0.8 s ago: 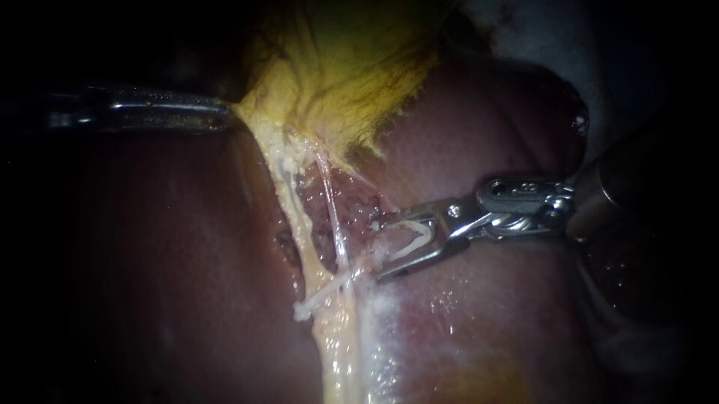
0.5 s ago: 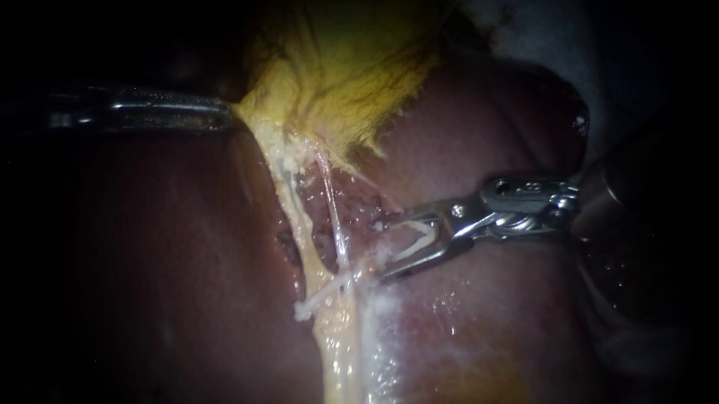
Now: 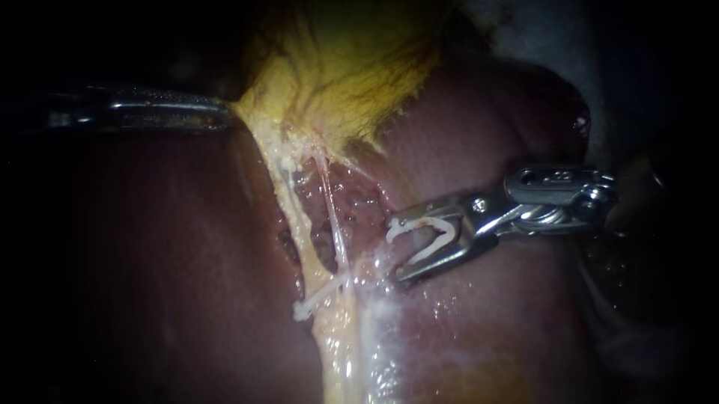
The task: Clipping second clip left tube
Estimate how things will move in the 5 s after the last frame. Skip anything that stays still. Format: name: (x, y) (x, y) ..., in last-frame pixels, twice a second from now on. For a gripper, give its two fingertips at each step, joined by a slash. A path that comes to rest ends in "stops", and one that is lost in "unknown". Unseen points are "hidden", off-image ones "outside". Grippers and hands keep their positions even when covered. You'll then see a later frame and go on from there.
white surgical clip: (422, 241) (407, 244) (388, 247) (370, 250) (370, 251) (371, 253) (363, 253) (354, 251) (338, 257) (319, 270) (314, 292)
right gripper: (392, 221)/(394, 278) (374, 224)/(380, 285) (355, 230)/(361, 289) (337, 236)/(343, 293) (336, 237)/(345, 296) (336, 238)/(349, 299) (328, 238)/(342, 298) (321, 236)/(333, 293) (306, 244)/(319, 298) (288, 261)/(306, 314) (281, 289)/(302, 335)

